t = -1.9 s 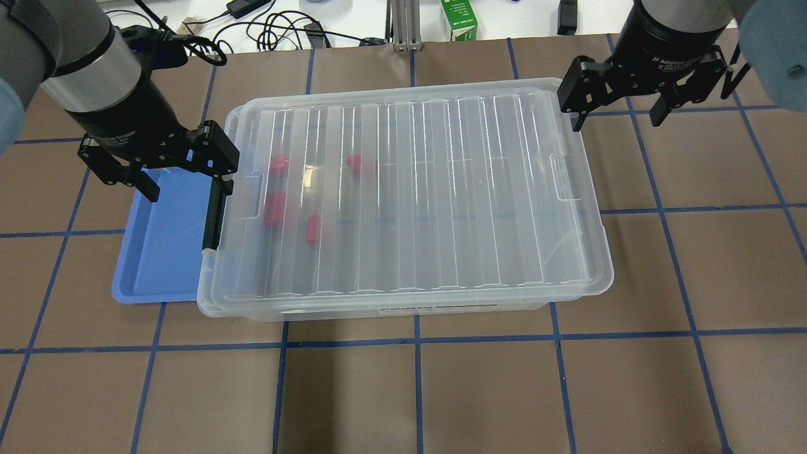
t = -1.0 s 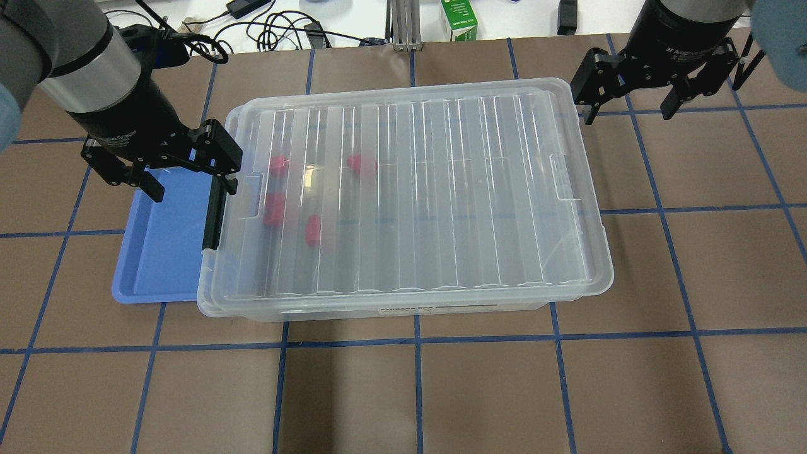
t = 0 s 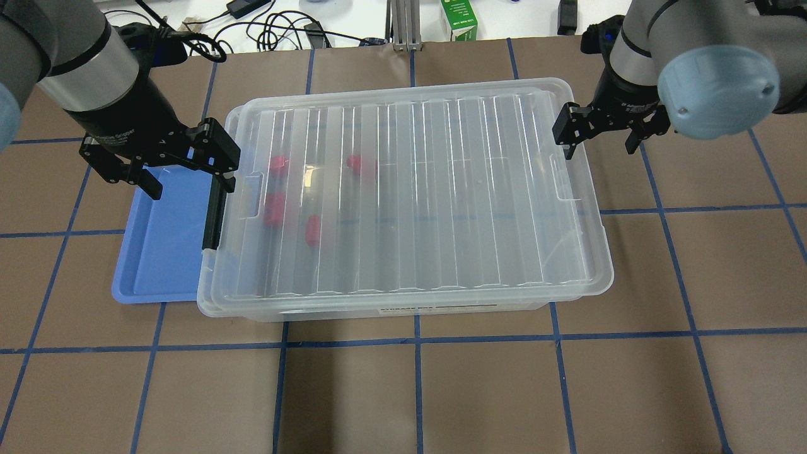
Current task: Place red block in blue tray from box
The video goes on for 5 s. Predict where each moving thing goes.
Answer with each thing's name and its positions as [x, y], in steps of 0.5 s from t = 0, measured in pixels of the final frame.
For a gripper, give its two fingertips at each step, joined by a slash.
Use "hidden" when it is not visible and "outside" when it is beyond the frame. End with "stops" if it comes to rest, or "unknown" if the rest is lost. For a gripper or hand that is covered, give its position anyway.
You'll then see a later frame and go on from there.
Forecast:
clear plastic box lid: [406, 192] [408, 191] [414, 190] [450, 189] [480, 187] [497, 187] [509, 185] [517, 185] [533, 187] [539, 187] [544, 187]
robot's left gripper: [162, 194]/[229, 187] [162, 194]/[229, 187] [162, 193]/[229, 186] [161, 192]/[228, 186] [161, 192]/[228, 186] [163, 192]/[230, 185] [168, 184]/[233, 177] [175, 173]/[239, 165] [203, 180]/[261, 174] [235, 191]/[282, 187] [258, 206]/[298, 202]
robot's right gripper: [565, 158]/[620, 153] [562, 158]/[615, 154] [578, 157]/[631, 152] [608, 156]/[661, 151] [635, 154]/[689, 149] [652, 152]/[707, 149] [665, 151]/[721, 148] [679, 151]/[736, 148] [691, 151]/[749, 149] [698, 151]/[756, 149] [703, 153]/[760, 151]

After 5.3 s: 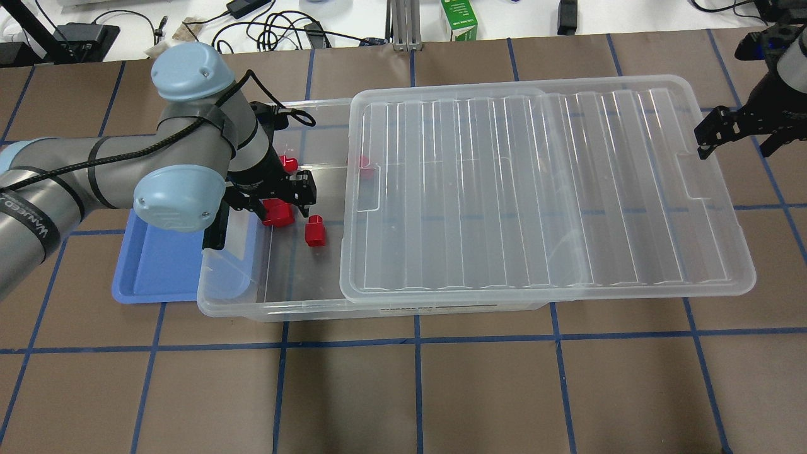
red block: [314, 231] [314, 231] [314, 231] [315, 232] [315, 232] [308, 219] [300, 203] [276, 174] [211, 152] [134, 160] [145, 181]
robot's left gripper: [266, 216]/[305, 213] [278, 226]/[315, 222] [288, 230]/[323, 225] [292, 239]/[327, 232] [296, 242]/[329, 235] [306, 238]/[322, 235] [297, 213]/[314, 209] [274, 183]/[292, 179] [207, 160]/[227, 155] [127, 166]/[146, 164] [148, 192]/[164, 190]
robot's right gripper: [704, 153]/[762, 152] [708, 151]/[767, 149] [731, 122]/[796, 119] [764, 101]/outside [669, 94]/[746, 97] [579, 106]/[652, 110] [569, 97]/[641, 100] stops

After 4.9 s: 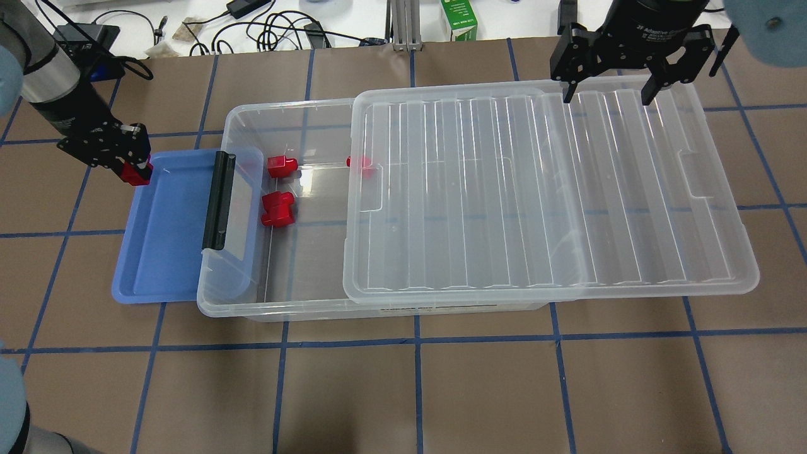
clear plastic box lid: [551, 185] [551, 185] [551, 185] [551, 185] [551, 185] [551, 185] [544, 186] [506, 187] [468, 188] [432, 189] [414, 190]
red block: [135, 172] [169, 205] [179, 213] [186, 218] [192, 223] stops
robot's left gripper: [137, 184]/[154, 182] [167, 212]/[182, 211] [177, 224]/[192, 223] [178, 227]/[194, 225] [154, 214]/[194, 211] [109, 174]/[158, 170] [100, 123]/[162, 120] [126, 129]/[194, 125] [162, 152]/[229, 153] stops
robot's right gripper: [569, 97]/[641, 100] [584, 94]/[655, 95] [669, 88]/[740, 87] [751, 118]/outside [744, 160]/[800, 155] [739, 175]/[793, 172] [725, 176]/[779, 173] [694, 173]/[747, 170] [645, 167]/[699, 166] [611, 167]/[665, 166] [595, 167]/[649, 165]

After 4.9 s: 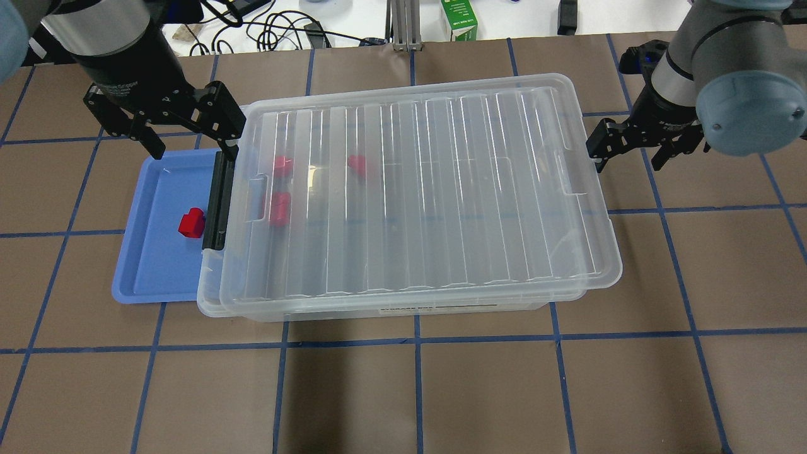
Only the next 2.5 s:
robot's right gripper: [597, 167]/[651, 165] [592, 165]/[645, 162] [618, 119]/[679, 115] [629, 112]/[701, 108] [567, 112]/[640, 112] [559, 103]/[631, 104]

